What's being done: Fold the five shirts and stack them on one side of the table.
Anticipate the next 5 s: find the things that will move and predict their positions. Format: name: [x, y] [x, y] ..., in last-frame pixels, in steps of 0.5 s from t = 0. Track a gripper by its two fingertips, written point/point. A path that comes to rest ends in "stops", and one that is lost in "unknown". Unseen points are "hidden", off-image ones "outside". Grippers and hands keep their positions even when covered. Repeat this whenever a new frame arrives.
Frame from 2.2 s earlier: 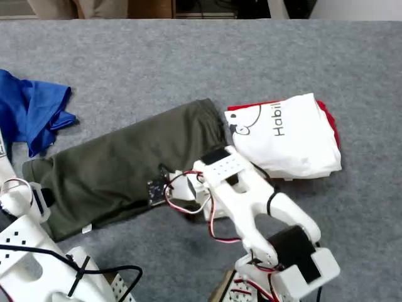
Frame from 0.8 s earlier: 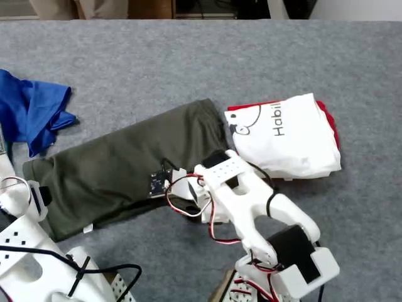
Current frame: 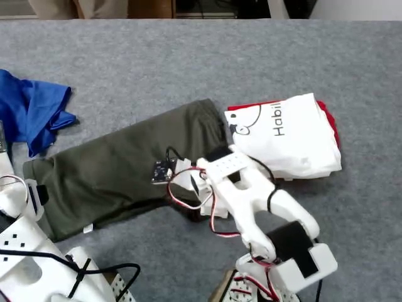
olive green shirt: [132, 169] [131, 167] [128, 166] [126, 165] [125, 165] [125, 165] [125, 165] [125, 165] [124, 165] [106, 176] [104, 179]
left gripper: [32, 203]/[48, 198] [32, 203]/[48, 198] [32, 203]/[48, 198] [32, 202]/[48, 198] [29, 201]/[47, 195] [19, 201]/[50, 195] [21, 207]/[53, 205] [32, 208]/[53, 210] [40, 206]/[49, 207] [8, 205]/[11, 206] [15, 191]/[19, 192]
right gripper: [200, 206]/[202, 201] [199, 178]/[200, 173] [189, 147]/[191, 142] [186, 133]/[189, 125] [194, 136]/[199, 122] [214, 149]/[217, 134] [216, 154]/[219, 138] [216, 154]/[219, 138] [216, 154]/[219, 138] [216, 154]/[219, 138] [212, 141]/[220, 129]

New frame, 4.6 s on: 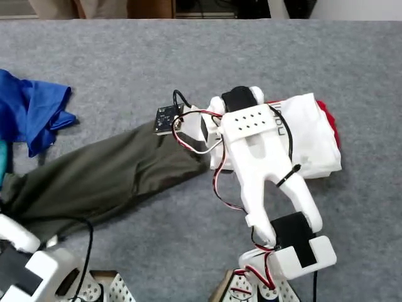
olive green shirt: [102, 178] [104, 179] [115, 177] [129, 172] [144, 167] stops
left gripper: [0, 205]/[2, 206] [19, 188]/[23, 188] [57, 171]/[62, 171] [107, 154]/[112, 155] [157, 137]/[162, 138] [133, 118]/[168, 109] [50, 140]/[78, 127] [54, 150]/[76, 140] [57, 161]/[74, 153] [59, 167]/[73, 161] [59, 167]/[73, 161]
right gripper: [216, 154]/[219, 138] [211, 138]/[220, 127] [220, 125]/[232, 116] [239, 113]/[253, 107] [259, 101]/[274, 98] [252, 101]/[268, 96] [167, 142]/[180, 130] [168, 132]/[178, 121] [168, 121]/[177, 113] [154, 126]/[160, 118] [144, 147]/[148, 139]

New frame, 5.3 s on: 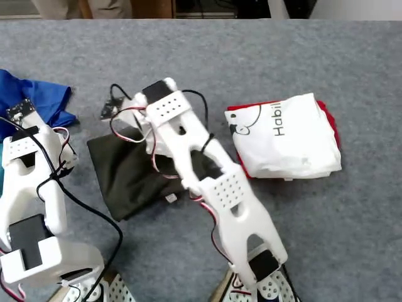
olive green shirt: [145, 164] [146, 164] [146, 164] [147, 164] [147, 164] [148, 164] [149, 164] [150, 164] [153, 163] stops
left gripper: [59, 167]/[73, 161] [59, 167]/[73, 161] [64, 167]/[77, 162] [91, 157]/[100, 153] [99, 161]/[108, 158] [99, 160]/[108, 156] [99, 160]/[108, 156] [99, 160]/[108, 156] [91, 161]/[100, 157] [87, 161]/[95, 157] [87, 161]/[97, 155]
right gripper: [161, 155]/[165, 147] [200, 167]/[203, 160] [200, 165]/[203, 157] [193, 172]/[197, 165] [202, 176]/[206, 168] [195, 160]/[199, 152] [188, 146]/[195, 136] [182, 131]/[191, 120] [185, 122]/[191, 116] [184, 116]/[190, 110] [183, 113]/[193, 104]

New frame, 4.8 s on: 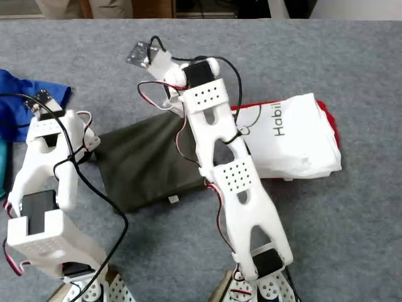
olive green shirt: [155, 162] [155, 162] [156, 162] [156, 162] [156, 162] [154, 162] [153, 161] [151, 159] [151, 158] [195, 134] [246, 121]
left gripper: [87, 160]/[95, 157] [87, 161]/[100, 154] [101, 184]/[113, 181] [100, 181]/[112, 177] [89, 159]/[102, 151] [74, 157]/[86, 150] [65, 155]/[77, 150] stops
right gripper: [181, 113]/[190, 106] [186, 112]/[198, 103] [201, 158]/[209, 151] [213, 174]/[220, 168] [222, 171]/[230, 164] [203, 182]/[219, 177] [183, 181]/[206, 180] [167, 165]/[191, 169] [174, 162]/[181, 164] [212, 122]/[219, 123] [267, 111]/[273, 112]

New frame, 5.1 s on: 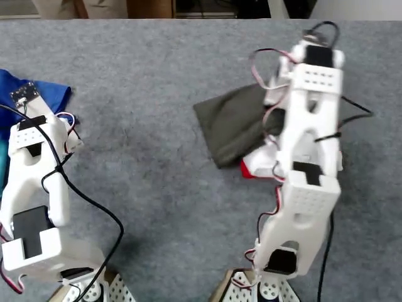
olive green shirt: [256, 120] [288, 123] [294, 127] [298, 130] [299, 134] stops
white printed shirt: [288, 140] [295, 147] [297, 151] stops
teal shirt: [3, 169] [3, 169] [3, 169] [3, 169] [3, 169] [3, 169] [3, 169] [3, 169] [3, 169] [3, 169] [4, 185]
left gripper: [65, 155]/[77, 150] [65, 155]/[77, 150] [65, 155]/[77, 150] [65, 155]/[76, 149] [54, 155]/[66, 148] [5, 163]/[20, 150] [3, 166]/[19, 153] [0, 184]/[8, 167] outside outside outside
right gripper: [279, 111]/[285, 112] [314, 120]/[320, 122] [319, 127]/[325, 129] [322, 130]/[332, 134] [327, 125]/[346, 132] [329, 127]/[349, 133] [305, 127]/[325, 131] [285, 133]/[305, 135] [283, 141]/[302, 142] [280, 148]/[299, 148] [251, 151]/[269, 148]

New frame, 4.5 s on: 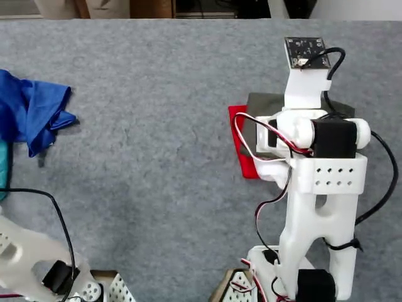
teal shirt: [3, 169] [4, 185] [5, 201] [85, 180] [113, 173] [111, 174] [126, 165] [146, 154] [158, 147] stops
left gripper: outside outside outside [47, 165]/[68, 153] [14, 178]/[40, 161] [1, 216]/[10, 200] [0, 225]/[7, 209] [0, 225]/[11, 208] [0, 225]/[13, 208] outside outside
right gripper: [280, 148]/[299, 148] [251, 151]/[269, 148] [223, 154]/[239, 147] [208, 162]/[225, 155] [185, 171]/[203, 159] [111, 192]/[128, 173] [125, 170]/[139, 156] [164, 137]/[174, 130] [177, 114]/[190, 108] [138, 146]/[156, 132] [116, 199]/[133, 179]

